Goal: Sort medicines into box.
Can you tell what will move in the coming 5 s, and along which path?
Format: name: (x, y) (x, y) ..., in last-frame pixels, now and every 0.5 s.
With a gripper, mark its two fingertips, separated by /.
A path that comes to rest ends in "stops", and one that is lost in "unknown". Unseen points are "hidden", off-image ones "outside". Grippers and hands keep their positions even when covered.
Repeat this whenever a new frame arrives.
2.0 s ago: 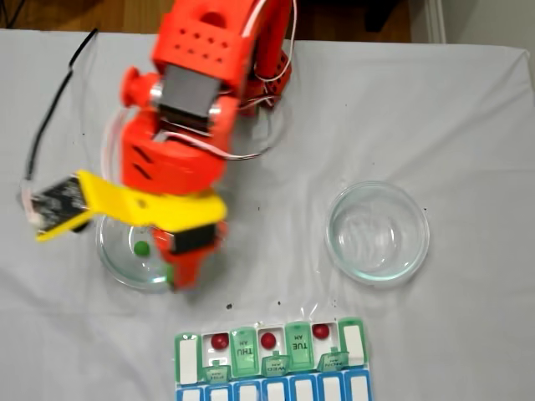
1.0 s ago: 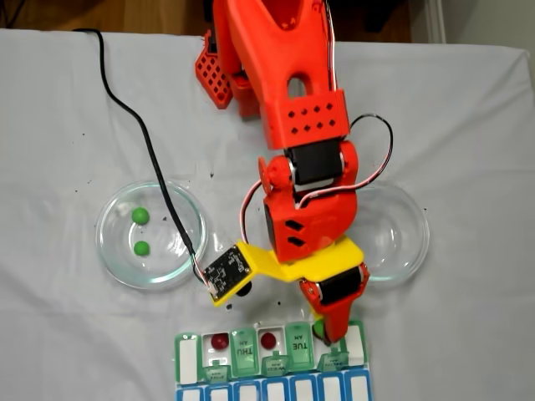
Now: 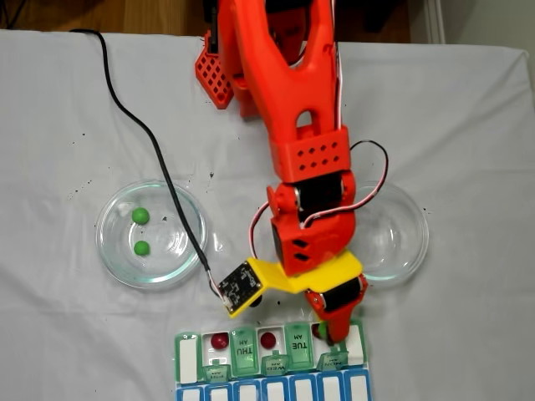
green pill: (326, 330) (324, 336) (322, 343) stops
gripper: (330, 330)/(335, 337) (321, 333)/(327, 341) (320, 325)/(331, 341) (269, 284)/(269, 284) (176, 218)/(176, 218) (167, 224)/(167, 224) (155, 235)/(174, 231) (150, 234)/(176, 227) (143, 227)/(171, 217) (142, 229)/(164, 220) (140, 228)/(159, 219)

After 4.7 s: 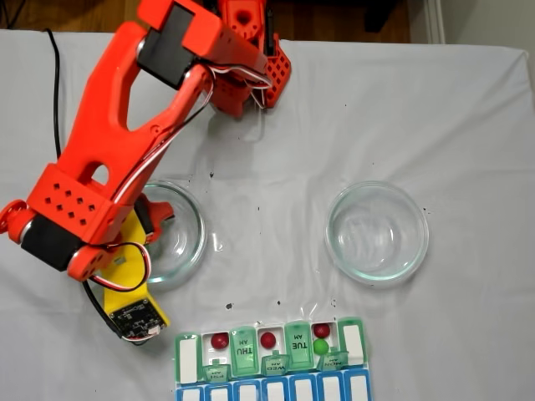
clear glass bowl: (151, 235) (149, 234) (144, 234) (139, 233) (142, 234) (149, 235) stops
gripper: (139, 228)/(164, 217) (137, 228)/(154, 220) (129, 227)/(152, 214) (124, 223)/(138, 214) (123, 227)/(124, 227) (141, 222)/(149, 218) (149, 211)/(167, 200) (143, 206)/(156, 197) (138, 208)/(153, 197) (134, 205)/(135, 205) (137, 207)/(153, 197)

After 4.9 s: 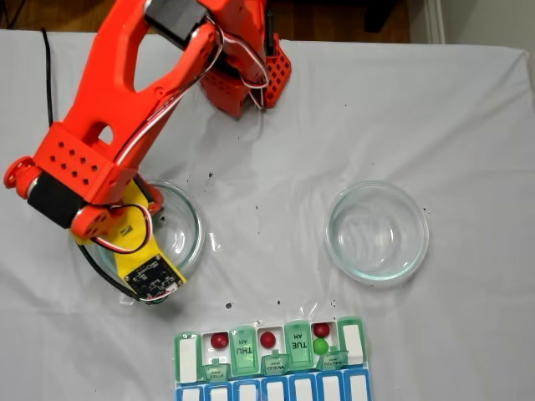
gripper: (138, 206)/(151, 198) (144, 202)/(158, 192) (145, 199)/(154, 194) (143, 201)/(159, 191) (128, 202)/(144, 191) (125, 199)/(138, 191) (125, 200)/(137, 192) (124, 201)/(132, 197) (132, 204)/(144, 199) (126, 215)/(144, 212) (132, 220)/(150, 219)

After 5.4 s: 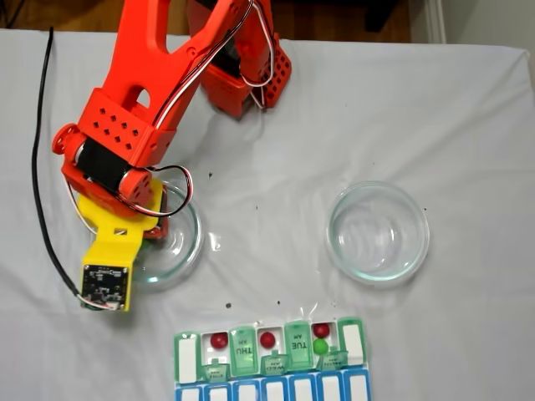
green pill: hidden hidden hidden hidden hidden hidden hidden (198, 287) (275, 322) (279, 337) (278, 345)
green pill: (141, 243) (140, 249) (142, 260) (153, 264) (157, 267) (166, 262) (182, 236) hidden (179, 243) stops
gripper: (133, 228)/(149, 230) (139, 235)/(154, 238) (145, 242)/(150, 244) (143, 239)/(159, 243) (151, 246)/(169, 251) (153, 244)/(162, 246) (153, 235)/(163, 237) (180, 288)/(190, 293) (271, 327)/(278, 333) (273, 348)/(279, 354) (277, 349)/(283, 355)

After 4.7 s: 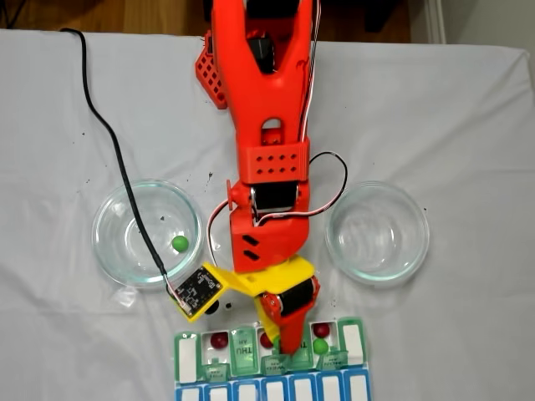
gripper: (277, 346)/(283, 352) (276, 348)/(299, 372) (225, 311)/(226, 313) (177, 240)/(177, 240) (173, 227)/(164, 249) (184, 231)/(175, 256) (200, 230)/(194, 249) (216, 230)/(210, 248) (216, 237)/(213, 246) (197, 236)/(195, 245) (177, 304)/(175, 314)

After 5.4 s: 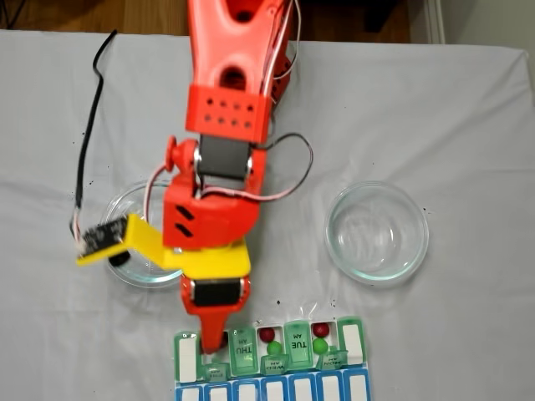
green pill: hidden hidden (215, 336) (211, 336) (211, 350) (215, 362) hidden hidden (214, 360) stops
green MON pillbox lid: (334, 360) (334, 360) (334, 360) (334, 360) (334, 360) (334, 360) (334, 360) (331, 356) (328, 351) (327, 346) (326, 345)
gripper: (211, 339)/(212, 348) (217, 342)/(219, 351) (225, 342)/(227, 350) (217, 336)/(219, 345) (214, 355)/(216, 364) (217, 356)/(225, 383) (220, 370)/(220, 370) (352, 389)/(352, 389) (352, 372)/(352, 372) (333, 332)/(333, 332) (329, 322)/(329, 322)

